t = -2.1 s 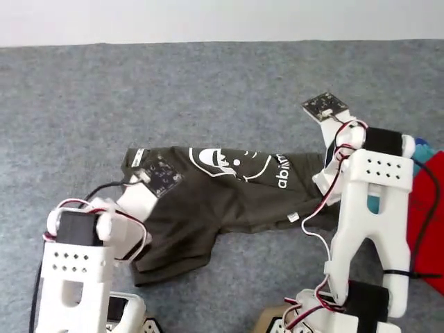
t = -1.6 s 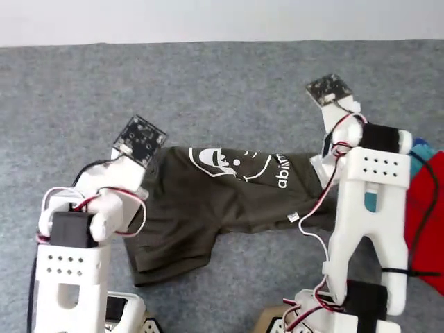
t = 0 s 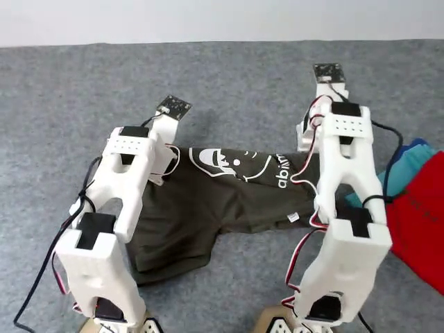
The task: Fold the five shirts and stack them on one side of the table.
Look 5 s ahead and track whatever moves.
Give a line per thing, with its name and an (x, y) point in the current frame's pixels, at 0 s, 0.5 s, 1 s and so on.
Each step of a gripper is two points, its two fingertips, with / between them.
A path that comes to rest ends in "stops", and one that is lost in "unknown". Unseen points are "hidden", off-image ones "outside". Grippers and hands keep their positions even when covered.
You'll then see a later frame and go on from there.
dark olive printed T-shirt: (219, 201) (219, 201) (219, 201) (219, 201) (222, 196) (226, 190) (227, 186) stops
left gripper: (153, 177)/(138, 167) (148, 176)/(140, 170) (146, 175)/(141, 171) (146, 175)/(141, 171) (146, 175)/(141, 171) (146, 175)/(141, 171) (147, 175)/(141, 171) (156, 185)/(149, 179) (178, 208)/(171, 199) (187, 234)/(181, 224) (176, 253)/(171, 242)
right gripper: (310, 160)/(327, 159) (310, 163)/(325, 162) (315, 165)/(321, 164) (315, 163)/(320, 162) (322, 149)/(327, 148) (326, 135)/(333, 135) (324, 128)/(333, 127) (323, 124)/(335, 123) (322, 126)/(337, 125) (329, 130)/(345, 129) (343, 133)/(358, 133)

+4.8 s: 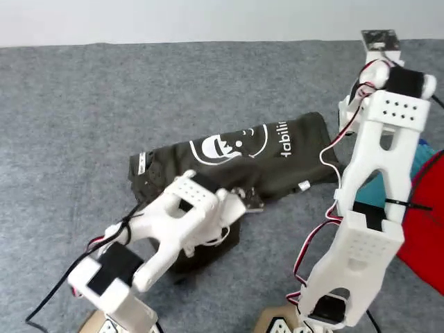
left gripper: (182, 253)/(178, 243) (166, 252)/(162, 241) (170, 232)/(164, 223) (173, 213)/(167, 204) (175, 205)/(168, 196) (175, 205)/(168, 196) (160, 192)/(152, 184) (167, 214)/(159, 203) (180, 245)/(172, 230) (186, 264)/(180, 248) (184, 265)/(179, 253)
right gripper: (341, 133)/(357, 133) (345, 133)/(360, 134) (330, 132)/(345, 132) (315, 130)/(331, 129) (309, 128)/(317, 126) (309, 122)/(315, 121) (309, 123)/(321, 120) (338, 147)/(351, 145) (375, 177)/(386, 177) (396, 197)/(406, 199) (394, 203)/(403, 206)

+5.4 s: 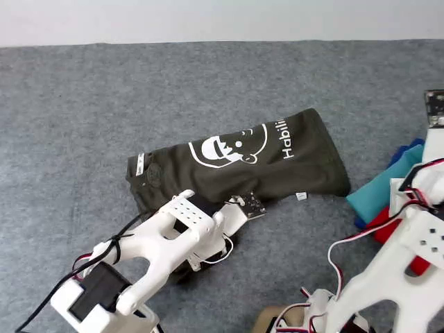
dark olive printed T-shirt: (228, 186) (231, 181) (234, 177) (237, 172) stops
left gripper: (182, 265)/(179, 257) (179, 245)/(175, 237) (175, 225)/(171, 218) (171, 205)/(167, 199) (170, 184)/(165, 179) (164, 169)/(159, 164) (162, 158)/(155, 152) (168, 162)/(158, 152) (168, 160)/(155, 148) (146, 135)/(130, 128) (78, 163)/(60, 164)
right gripper: (392, 208)/(401, 211) (392, 208)/(401, 211) (392, 208)/(401, 211) (392, 208)/(401, 211) (392, 208)/(401, 211) (392, 208)/(401, 211) (392, 208)/(401, 211) (392, 208)/(401, 211) (384, 203)/(394, 205) (341, 177)/(357, 175) (316, 149)/(334, 144)

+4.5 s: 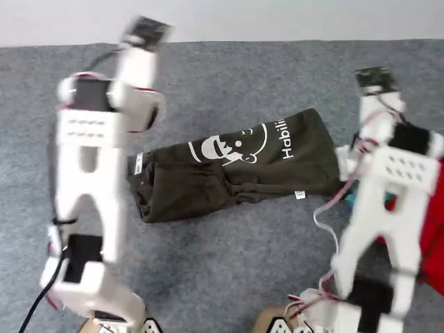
dark olive printed T-shirt: (237, 171) (237, 171) (237, 171) (236, 172) (225, 173) (212, 174) (196, 177) (190, 178) (185, 179) stops
left gripper: (146, 135)/(130, 128) (78, 163)/(60, 164) (64, 173)/(46, 176) (63, 173)/(46, 176) (63, 173)/(46, 176) (64, 175)/(47, 177) (67, 178)/(50, 180) (67, 178)/(51, 180) (68, 179)/(51, 181) (63, 180)/(46, 183) (36, 189)/(22, 195)
right gripper: (341, 177)/(357, 175) (316, 149)/(334, 144) (309, 151)/(329, 146) (310, 153)/(316, 151) (284, 145)/(289, 143) (245, 146)/(251, 143) (189, 159)/(194, 155) (169, 166)/(176, 160) (149, 173)/(157, 165) (181, 161)/(190, 152) (190, 190)/(198, 182)

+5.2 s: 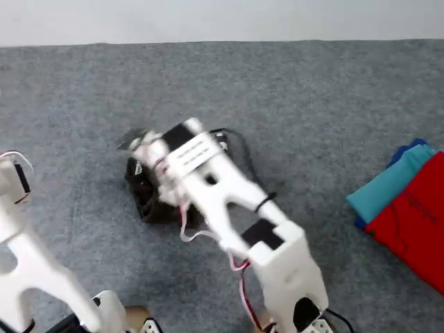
left gripper: (24, 194)/(12, 202) outside outside outside outside outside outside (6, 222)/(0, 229) stops
right gripper: (183, 207)/(190, 200) (160, 185)/(166, 178) (155, 190)/(160, 184) (165, 169)/(171, 163) (165, 181)/(170, 176) (161, 204)/(166, 199) (190, 207)/(195, 202) (241, 222)/(246, 217) (222, 214)/(226, 209) (186, 209)/(191, 204) (175, 217)/(180, 211)

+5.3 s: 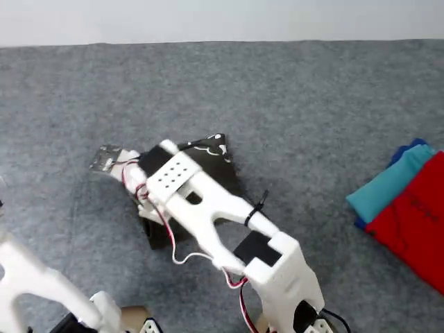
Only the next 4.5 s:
dark olive printed T-shirt: (185, 189) (185, 191) (185, 191) (185, 191) (185, 191) (185, 191) (185, 191) (185, 191) (185, 191) (210, 184)
left gripper: (3, 222)/(0, 229) (3, 222)/(0, 229) (3, 222)/(0, 229) (3, 222)/(0, 229) (3, 222)/(0, 229) (4, 222)/(0, 229) (16, 221)/(7, 228) (21, 221)/(9, 228) stops
right gripper: (169, 221)/(173, 216) (156, 219)/(161, 213) (151, 188)/(156, 183) (147, 169)/(153, 163) (142, 161)/(148, 155) (166, 162)/(175, 154) (187, 167)/(203, 159) (197, 181)/(216, 171) (205, 184)/(214, 179) (234, 175)/(240, 171)

